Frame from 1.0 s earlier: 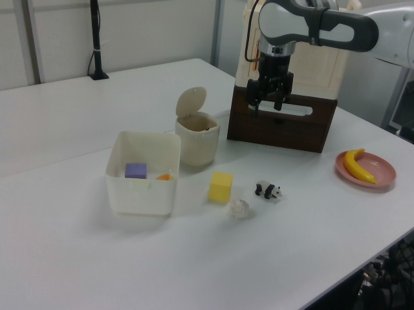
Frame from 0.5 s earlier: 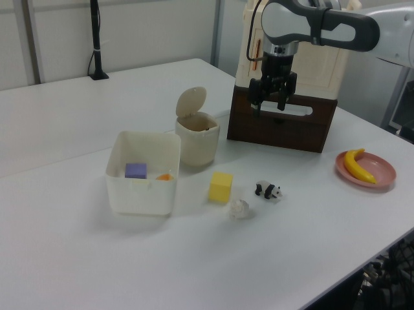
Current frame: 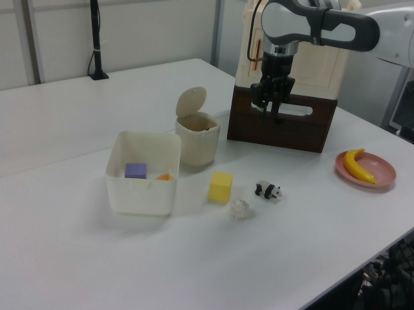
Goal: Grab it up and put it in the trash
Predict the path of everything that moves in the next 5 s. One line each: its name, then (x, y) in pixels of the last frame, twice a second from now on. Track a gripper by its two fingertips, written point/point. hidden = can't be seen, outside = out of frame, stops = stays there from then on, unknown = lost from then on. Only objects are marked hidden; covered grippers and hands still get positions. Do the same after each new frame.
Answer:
crumpled white paper ball: (239, 209) (239, 209) (239, 209) (239, 209) (240, 210) (236, 203) (231, 149) (216, 123) (207, 116) hidden hidden
gripper: (274, 115)/(261, 119) (268, 118)/(268, 119) (274, 140)/(265, 146) (262, 180)/(252, 191) (249, 201)/(239, 214) (240, 204)/(238, 207) (233, 150)/(231, 152) (216, 117)/(213, 118) (213, 113)/(202, 115) (234, 112)/(208, 116) (268, 107)/(242, 116)

